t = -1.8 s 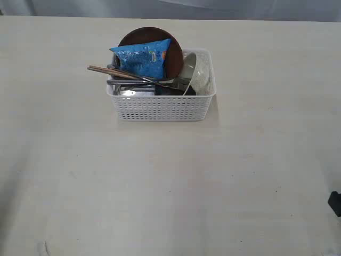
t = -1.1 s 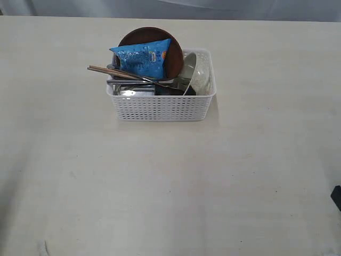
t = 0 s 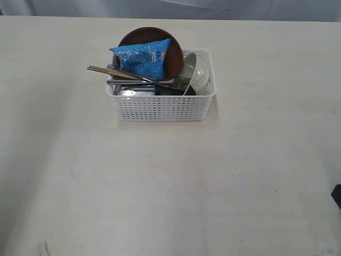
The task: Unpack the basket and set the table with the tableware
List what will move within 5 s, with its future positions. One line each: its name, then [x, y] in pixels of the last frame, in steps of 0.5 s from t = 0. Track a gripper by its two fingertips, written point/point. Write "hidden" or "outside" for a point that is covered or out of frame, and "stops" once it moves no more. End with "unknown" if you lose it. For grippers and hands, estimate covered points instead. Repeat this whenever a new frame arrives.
steel table knife: [145, 82] [145, 82] [145, 82] [145, 82] [145, 82] [145, 82] [144, 81] [139, 70] [134, 74] [129, 74] [121, 63]
steel fork: [150, 80] [150, 80] [150, 80] [150, 80] [150, 80] [151, 80] [151, 79] [153, 70] [152, 74] [151, 73] [150, 69]
blue snack bag: [142, 58] [142, 58] [142, 58] [142, 58] [142, 58] [142, 58] [142, 58] [140, 54] [138, 55] [136, 55] [135, 54]
robot's left gripper: outside [81, 47]/[93, 50] [119, 107]/[131, 118] [121, 96]/[133, 112] [124, 109]/[132, 120] [126, 112]/[129, 116] [115, 107]/[117, 112] [98, 91]/[100, 97] [92, 96]/[94, 101] [83, 96]/[86, 101] [76, 82]/[78, 87]

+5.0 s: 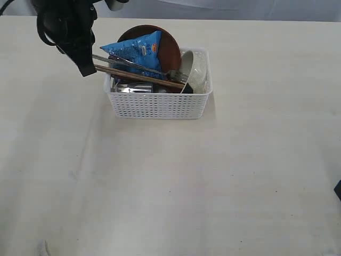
steel table knife: [121, 63] [115, 57] [110, 38] [100, 23] [87, 27] [61, 64] [36, 110] [57, 123] [93, 160] [124, 175] [156, 198]
steel fork: [150, 69] [150, 65] [154, 58] [148, 70] [146, 73] stops
robot's left gripper: [76, 82]/[78, 87] [71, 76]/[73, 78] [72, 54]/[74, 56] [61, 45]/[63, 48] [60, 48]/[64, 49] outside [25, 167]/[28, 169] [53, 172]/[56, 176] [75, 207]/[77, 211] [96, 223]/[107, 239] [107, 245]/outside

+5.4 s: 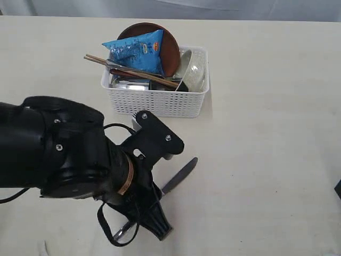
steel table knife: [156, 198] [154, 195] [152, 191] [147, 183] [129, 169] [105, 166] stops
robot's left gripper: [135, 222]/[153, 242] [140, 244]/outside outside [134, 233]/[140, 236] [119, 221]/[125, 221] [98, 220]/[104, 219] [83, 216]/[110, 220] [72, 84]/[96, 105] [94, 59]/[105, 73] [103, 60]/[113, 81] [119, 83]/[115, 105]

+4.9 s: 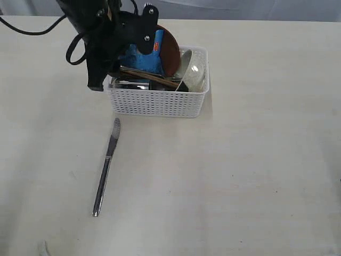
steel fork: [146, 73] [146, 73] [146, 73] [146, 73] [143, 68] [135, 48] [141, 36] [138, 96] [131, 141] [123, 165] [122, 163]
robot's left gripper: [117, 80]/[113, 102] [118, 86]/[114, 107] [114, 88]/[112, 105] [115, 92]/[114, 102] [105, 82]/[104, 92] [89, 61]/[90, 72] [90, 58]/[96, 67] [111, 123]/[124, 128] [90, 220]/[104, 225] [103, 237]/[117, 240] [107, 233]/[120, 235]

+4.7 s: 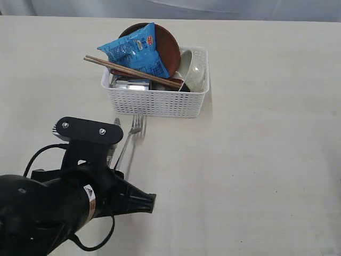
steel fork: [121, 157] [122, 168] [125, 169] [127, 170] [129, 171] [129, 171] [131, 171] [128, 170] [124, 169] [119, 170] [118, 174]
robot's left gripper: [104, 220]/[118, 222] [109, 245]/[122, 246] [112, 244]/[130, 246] [129, 219]/[149, 221] [97, 175]/[123, 182] [126, 189]/[150, 195] [128, 192]/[151, 198] [139, 193]/[141, 194] [128, 187]/[130, 188] [122, 188]/[124, 188] [118, 196]/[120, 197]

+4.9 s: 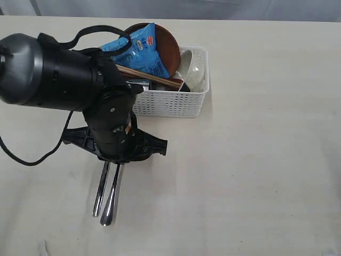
steel fork: [117, 174] [120, 176] [122, 176] [122, 171] [121, 170] [118, 169] [120, 168] stops
robot's left gripper: [120, 192]/[122, 192] [128, 192]/[130, 192] [125, 194]/[127, 194] [126, 190]/[128, 190] [123, 190]/[125, 190] [122, 188]/[124, 188] [122, 187]/[127, 187] [117, 183]/[132, 185] [84, 100]/[108, 96] [80, 89]/[107, 85] [91, 76]/[109, 93]

